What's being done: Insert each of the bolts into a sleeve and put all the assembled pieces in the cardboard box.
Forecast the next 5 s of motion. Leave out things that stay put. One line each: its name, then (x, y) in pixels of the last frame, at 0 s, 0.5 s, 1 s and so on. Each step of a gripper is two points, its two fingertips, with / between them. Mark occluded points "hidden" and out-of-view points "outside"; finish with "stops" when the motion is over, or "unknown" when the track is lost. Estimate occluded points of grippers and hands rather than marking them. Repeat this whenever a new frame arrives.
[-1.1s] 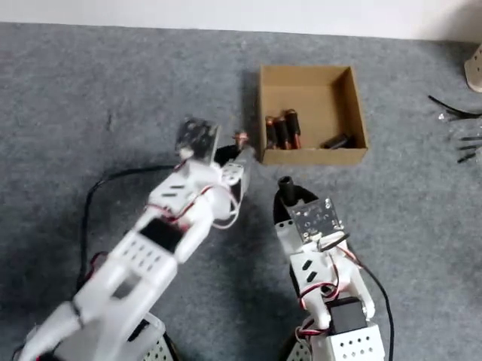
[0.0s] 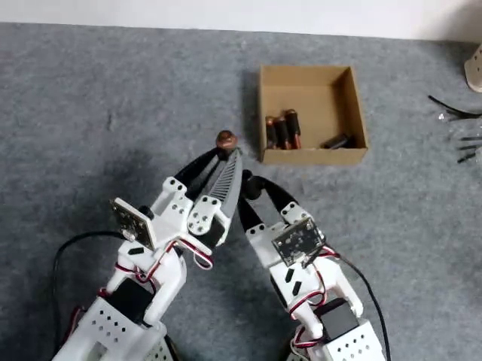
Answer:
copper bolt: (227, 152) (226, 150) (224, 148) (222, 147) (232, 161) (243, 173) (258, 173) (272, 173) (280, 171) (290, 170) (300, 172)
black sleeve: (250, 185) (247, 187) (243, 189) (240, 191) (244, 187) (250, 183) (262, 179) (273, 175) (281, 173) (290, 173) (300, 175)
left gripper: (222, 147)/(239, 149) (220, 146)/(237, 147) (218, 144)/(234, 145) (215, 142)/(231, 144) (224, 156)/(241, 156) (231, 167)/(251, 167) (232, 166)/(260, 172) (233, 165)/(269, 177) (205, 166)/(242, 176) (182, 170)/(212, 176) (167, 177)/(175, 178)
right gripper: (240, 190)/(257, 178) (237, 193)/(253, 179) (233, 195)/(248, 181) (230, 197)/(244, 181) (236, 193)/(251, 179) (242, 189)/(259, 176) (252, 181)/(271, 171) (262, 173)/(282, 167) (270, 170)/(290, 164) (279, 169)/(299, 164) (290, 171)/(309, 166)

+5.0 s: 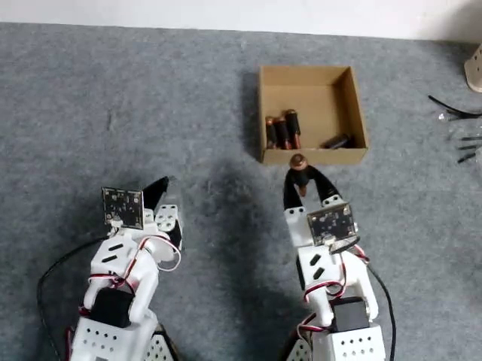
copper bolt: (300, 172) (313, 166) (313, 133) (310, 121) (308, 124) stops
black sleeve: (300, 175) (314, 169) (312, 135) (310, 125) (309, 128) stops
left gripper: (167, 177)/(175, 178) (168, 176)/(172, 178) (168, 176)/(172, 178) (168, 176)/(172, 178) (168, 176)/(172, 178) (168, 176)/(172, 178) (168, 176)/(172, 178) (166, 186)/(170, 188) (161, 210)/(166, 211) (156, 231)/(160, 232) (151, 247)/(156, 249)
right gripper: (290, 171)/(309, 166) (304, 165)/(322, 162) (304, 135)/(321, 134) (301, 125)/(319, 125) (299, 126)/(327, 125) (299, 137)/(343, 135) (302, 155)/(355, 155) (308, 184)/(359, 188) (313, 216)/(354, 221) (311, 231)/(351, 236) (310, 243)/(348, 247)

